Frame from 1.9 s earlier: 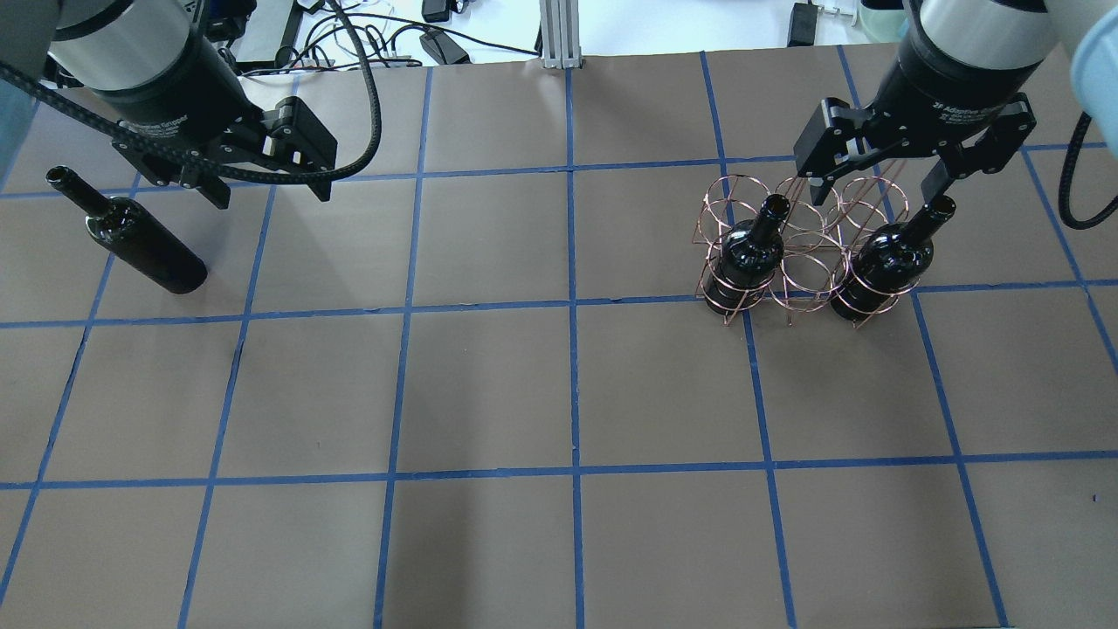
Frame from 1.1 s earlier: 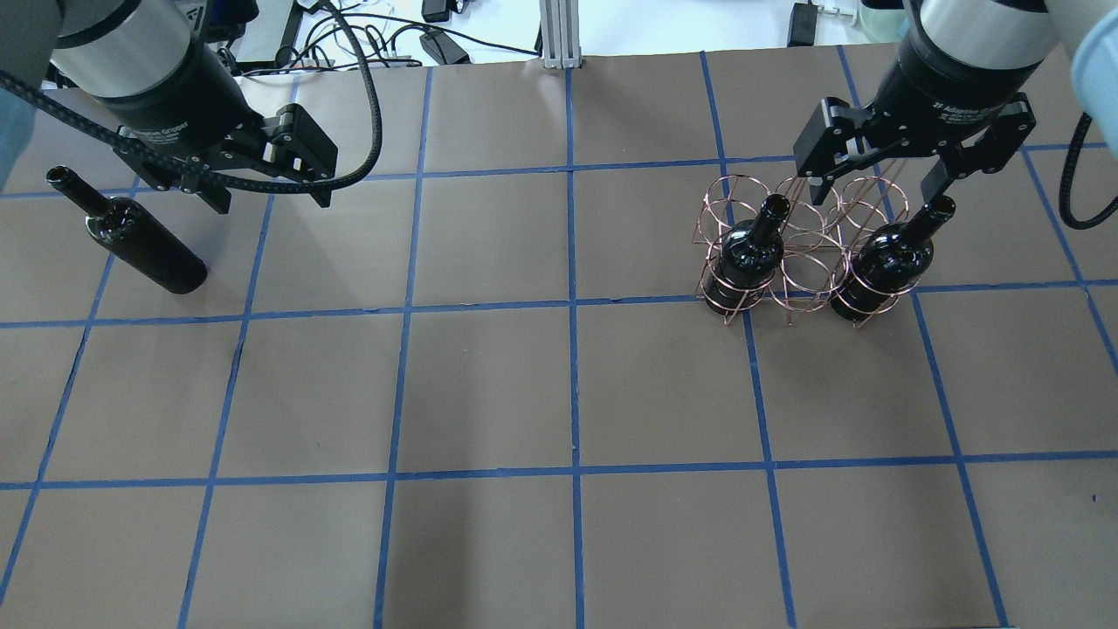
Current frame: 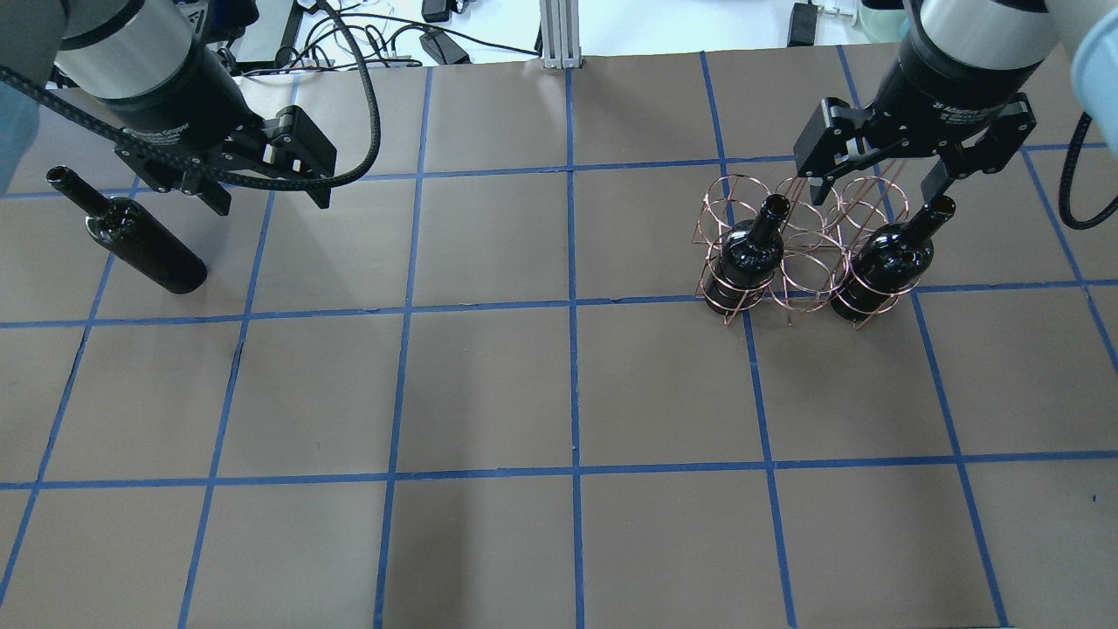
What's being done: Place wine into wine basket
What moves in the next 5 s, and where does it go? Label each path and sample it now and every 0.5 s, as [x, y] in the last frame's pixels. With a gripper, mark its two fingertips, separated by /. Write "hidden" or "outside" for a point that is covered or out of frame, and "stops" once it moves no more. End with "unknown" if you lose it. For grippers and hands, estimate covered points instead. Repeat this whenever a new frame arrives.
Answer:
robot's left gripper: [231, 209]/[322, 202] [196, 195]/[284, 190] [85, 169]/[170, 169] [21, 146]/[99, 151] [22, 130]/[93, 135] [37, 146]/[105, 149] [54, 171]/[119, 174] [50, 185]/[115, 188] [54, 193]/[114, 195] [79, 204]/[102, 205] [74, 193]/[98, 194]

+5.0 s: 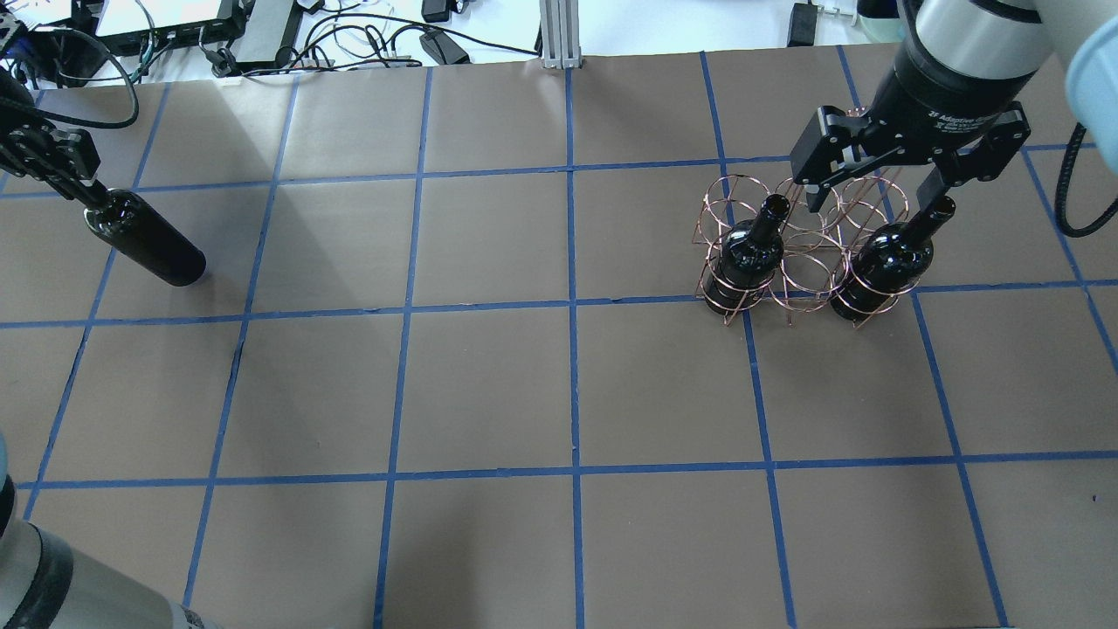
dark wine bottle: [136, 231] [175, 207] [227, 205] [295, 213] [359, 246] [398, 294] [433, 344] [468, 393] [475, 404] stops
robot's left gripper: [75, 194]/[98, 195] [102, 163]/[128, 164] [169, 168]/[195, 167] [237, 176]/[265, 173] [328, 225]/[357, 223] [401, 293]/[430, 293] [436, 348]/[464, 349] [439, 366]/[466, 367] [429, 359]/[476, 361] [395, 300]/[480, 295] [262, 199]/[348, 178]
robot's right gripper: [813, 208]/[916, 208] [813, 208]/[917, 207] [813, 207]/[917, 207] [810, 208]/[914, 208] [810, 226]/[913, 226] [812, 230]/[915, 231] [814, 230]/[917, 230] [814, 228]/[918, 228] [814, 221]/[917, 220] [808, 221]/[912, 222] [711, 246]/[813, 253]

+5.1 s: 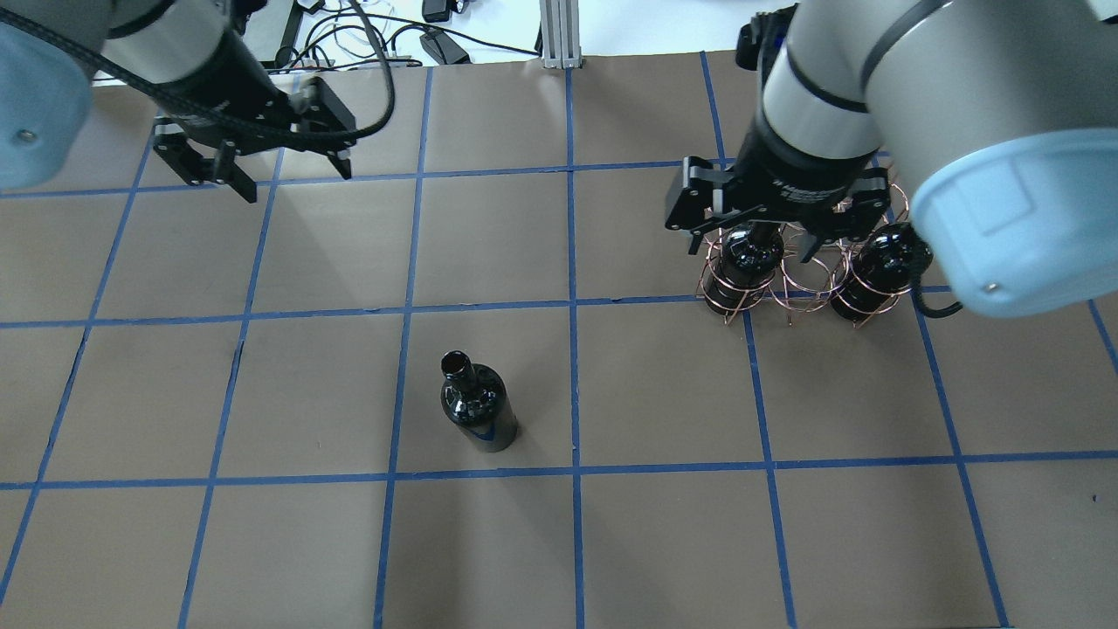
dark wine bottle: [475, 404] [475, 404] [475, 404] hidden hidden hidden hidden [468, 397] [522, 374] [627, 330] [803, 281]
robot's left gripper: [217, 186]/[303, 166] [118, 176]/[203, 157] [95, 185]/[177, 170] [100, 191]/[181, 178] [105, 194]/[184, 181] [110, 198]/[189, 185] [113, 200]/[191, 187] [110, 197]/[189, 184] [107, 192]/[186, 179] [90, 196]/[170, 183] [91, 200]/[170, 187]
robot's right gripper: [671, 253]/[772, 262] [512, 291]/[604, 304] [432, 323]/[517, 337] [424, 349]/[506, 361] [426, 359]/[507, 368] [432, 367]/[506, 376] [439, 375]/[489, 381] [440, 383]/[468, 386] [451, 367]/[481, 371] [595, 294]/[630, 298] [808, 239]/[849, 242]

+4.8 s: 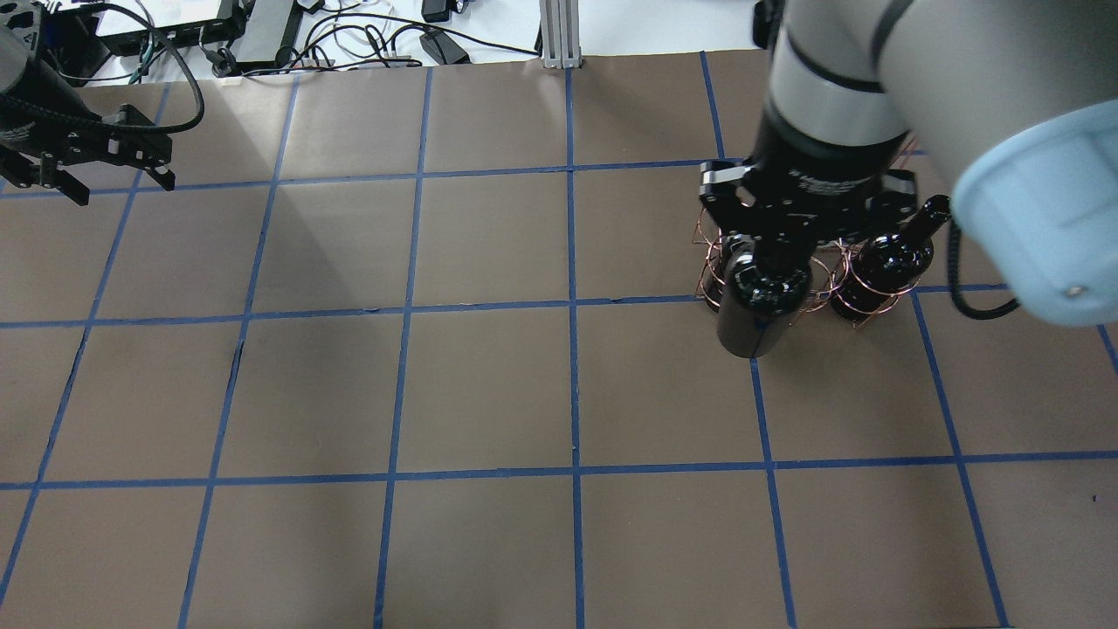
dark wine bottle: [765, 294] [874, 250] [893, 201] [873, 203] [858, 206] [850, 210] [845, 214] [838, 224] [829, 233] [820, 244] [814, 253]
robot's left gripper: [89, 198]/[169, 185] [94, 199]/[174, 185] [166, 157]/[248, 153] [263, 168]/[347, 173] [263, 194]/[347, 198] [253, 217]/[338, 223] [250, 228]/[335, 235] [253, 232]/[337, 239] [256, 232]/[340, 240] [259, 235]/[342, 242] [261, 240]/[343, 247]
robot's right gripper: [750, 257]/[789, 260] [897, 205]/[939, 210] [929, 144]/[969, 151] [900, 143]/[937, 150] [885, 147]/[920, 153] [875, 150]/[908, 157] [867, 159]/[900, 166] [863, 170]/[895, 177] [843, 190]/[875, 198] [831, 196]/[861, 203] [828, 212]/[858, 218]

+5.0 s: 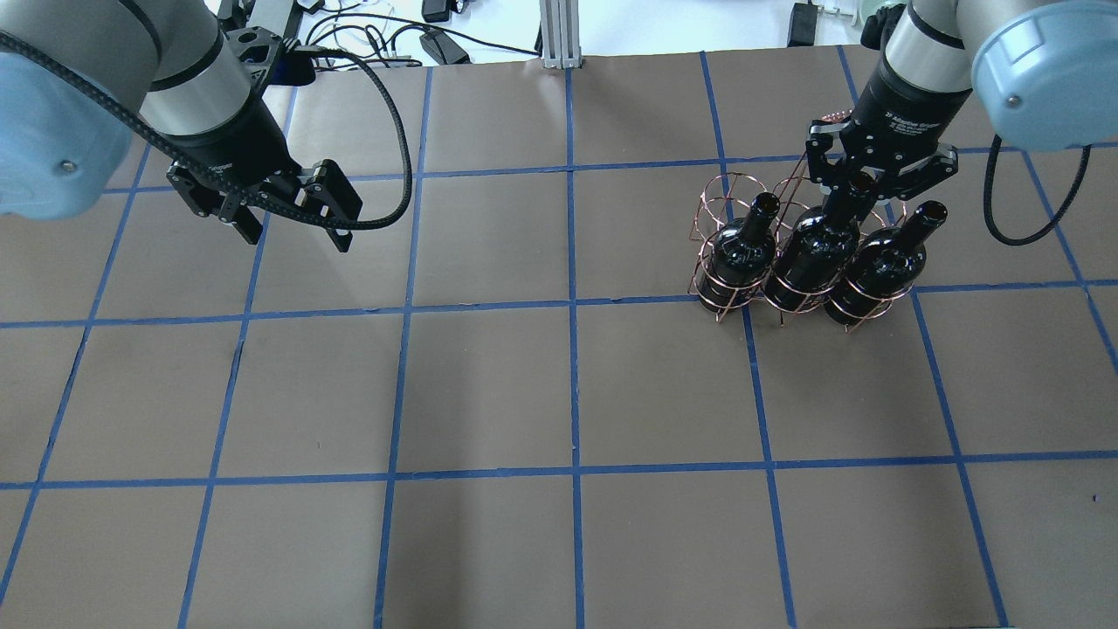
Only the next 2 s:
robot's left gripper: [261, 240]/[343, 247] [260, 238]/[343, 244] [256, 229]/[340, 235] [252, 216]/[338, 221] [252, 214]/[338, 217]
robot's right gripper: [828, 211]/[858, 218] [826, 218]/[855, 225] [824, 219]/[854, 225] [807, 198]/[880, 215] [793, 163]/[883, 180]

